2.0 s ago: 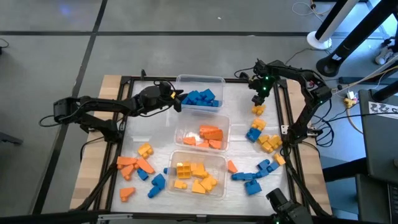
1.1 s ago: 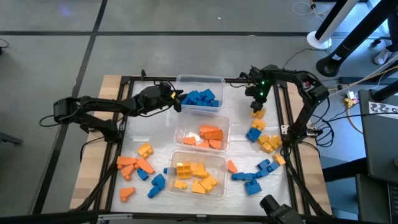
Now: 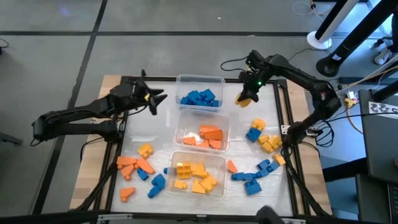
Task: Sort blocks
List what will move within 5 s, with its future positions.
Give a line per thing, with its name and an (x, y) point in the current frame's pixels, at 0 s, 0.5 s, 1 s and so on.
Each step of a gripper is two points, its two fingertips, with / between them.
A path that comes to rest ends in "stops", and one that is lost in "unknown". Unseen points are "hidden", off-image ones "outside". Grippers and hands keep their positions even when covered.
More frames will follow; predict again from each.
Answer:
yellow block: (243, 100) (224, 121) (212, 143) (201, 164) (195, 174) (192, 176) (190, 178) (190, 179) (189, 180) stops
robot's left gripper: (164, 91)/(167, 95) (156, 120)/(158, 123) (140, 136)/(144, 138) (140, 136)/(144, 138) (139, 142)/(143, 145) (143, 143)/(146, 146) (142, 144)/(146, 148) (145, 145)/(148, 149) (147, 148)/(149, 151) (149, 151)/(150, 151) (148, 152)/(149, 152)
robot's right gripper: (238, 101)/(238, 101) (221, 125)/(221, 124) (213, 163)/(212, 162) (204, 178)/(204, 177) (204, 180)/(203, 176) (206, 182)/(202, 176) (206, 182)/(203, 176) (207, 184)/(203, 178) (207, 184)/(204, 178) (209, 180)/(205, 174) (222, 170)/(219, 164)

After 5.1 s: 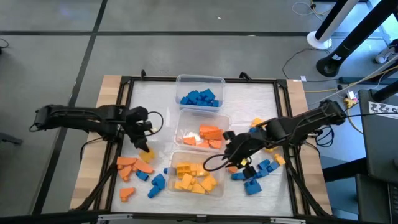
yellow block: (147, 154) (160, 156) (173, 158) (195, 167) (205, 172) (205, 172) (205, 172) (205, 173) (204, 175) (204, 177) (204, 179)
robot's left gripper: (149, 151)/(149, 151) (159, 136)/(159, 136) (170, 151)/(170, 151) (179, 159)/(177, 162) stops
robot's right gripper: (226, 167)/(223, 161) (248, 156)/(246, 149) (249, 156)/(247, 149) (254, 160)/(252, 154) (244, 166)/(244, 161) (242, 167)/(242, 163) (238, 169)/(238, 165) (235, 173)/(235, 169) (230, 172)/(230, 170) (226, 172)/(226, 171) (229, 175)/(229, 175)

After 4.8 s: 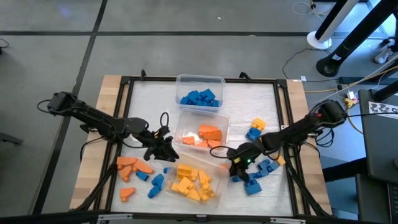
orange wedge block: (226, 167) (228, 154) (230, 142) (224, 138) (217, 136) (210, 135) stops
robot's left gripper: (178, 158)/(175, 161) (178, 158)/(174, 160) (169, 164)/(165, 167) (171, 159)/(167, 162) (172, 159)/(168, 162) (173, 159)/(168, 163) (173, 158)/(168, 163) (178, 146)/(174, 151) (172, 144)/(168, 149) (155, 154)/(152, 159) (159, 155)/(156, 161)
robot's right gripper: (227, 177)/(227, 177) (236, 171)/(236, 171) (236, 152)/(236, 152) (224, 144)/(224, 144) (214, 140)/(214, 136) (213, 136)/(213, 132) (212, 136)/(213, 133) (212, 165)/(212, 160) (211, 180)/(212, 176) (211, 165)/(212, 161) (213, 158)/(213, 154)

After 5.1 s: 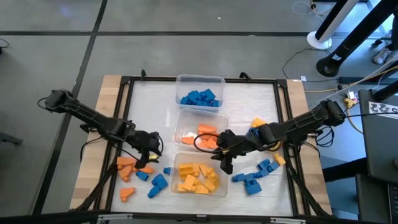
blue block: (170, 171) (169, 171) (168, 171) (166, 169) (160, 163) (157, 146) (167, 100) (186, 90) (187, 92) (187, 95) (188, 97)
robot's left gripper: (161, 156)/(159, 162) (167, 165)/(165, 171) (169, 168)/(167, 174) (169, 169)/(168, 173) (159, 166)/(158, 170) (156, 147)/(155, 150) (166, 101)/(168, 105) (184, 91)/(186, 94) (185, 86)/(189, 91) stops
robot's right gripper: (211, 157)/(212, 153) (208, 156)/(209, 152) (209, 158)/(209, 153) (209, 159)/(209, 154) (213, 157)/(213, 152) (241, 146)/(242, 142) (244, 159)/(245, 155) (239, 164)/(239, 160) (240, 187)/(239, 182) (240, 189)/(239, 184) (243, 189)/(242, 184)

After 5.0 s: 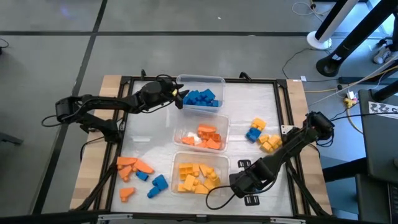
blue block: hidden hidden (238, 178) (238, 178) (238, 178) (238, 178) (238, 179) (238, 179) (238, 179) hidden (235, 157)
robot's left gripper: (184, 86)/(189, 91) (184, 86)/(189, 91) (184, 86)/(189, 91) (184, 86)/(189, 91) (184, 87)/(189, 91) (183, 88)/(188, 93) (183, 88)/(188, 93) (182, 86)/(187, 90) (172, 117)/(170, 123) (147, 155)/(144, 160) (136, 172)/(132, 178)
robot's right gripper: (243, 189)/(242, 184) (248, 184)/(247, 172) (250, 185)/(247, 174) (262, 173)/(261, 162) (240, 180)/(239, 169) (238, 184)/(236, 174) (241, 183)/(240, 173) (240, 181)/(239, 171) (240, 181)/(239, 175) (242, 187)/(240, 180) (243, 174)/(242, 166)

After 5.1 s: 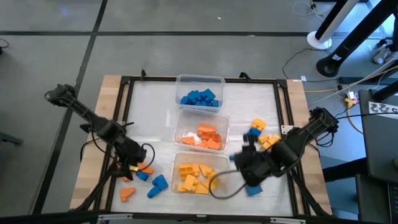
blue block: (235, 157) (211, 108) (202, 90) (203, 95) stops
blue block: (142, 175) (142, 175) (144, 176) (145, 176) (146, 177) (149, 178) (148, 176) (157, 145) (176, 101) (186, 85) (188, 91)
robot's left gripper: (137, 172)/(133, 180) (141, 173)/(138, 181) (144, 173)/(141, 182) (146, 172)/(143, 181) (149, 171)/(146, 180) (151, 172)/(148, 181) (150, 175)/(148, 180) (161, 151)/(160, 156) (178, 97)/(181, 102) (187, 82)/(191, 86) (187, 82)/(193, 86)
robot's right gripper: (239, 162)/(239, 154) (214, 115)/(215, 108) (202, 93)/(204, 87) (200, 99)/(202, 90) (200, 99)/(203, 89) (202, 105)/(204, 95) (226, 118)/(226, 107) (241, 121)/(243, 109) (254, 154)/(256, 142) (252, 184)/(256, 172) (253, 188)/(255, 175)

